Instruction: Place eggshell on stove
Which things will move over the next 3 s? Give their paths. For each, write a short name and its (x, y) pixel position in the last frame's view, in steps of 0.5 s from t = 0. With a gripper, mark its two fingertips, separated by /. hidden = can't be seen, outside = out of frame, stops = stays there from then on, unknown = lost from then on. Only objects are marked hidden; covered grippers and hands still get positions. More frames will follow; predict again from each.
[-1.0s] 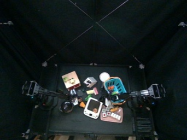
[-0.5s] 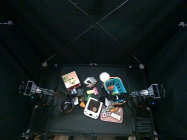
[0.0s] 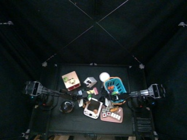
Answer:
brown eggshell half: (88, 103) (91, 103) (92, 104) (92, 104) stops
brown eggshell half: (96, 111) (98, 113) (100, 113) (102, 117) (103, 125) (107, 126) (109, 125)
left gripper: (89, 102)/(88, 103) (92, 102)/(91, 104) (92, 103)/(92, 105) (93, 102)/(92, 105) (93, 101)/(92, 105) (92, 100)/(91, 105) (90, 100)/(89, 104)

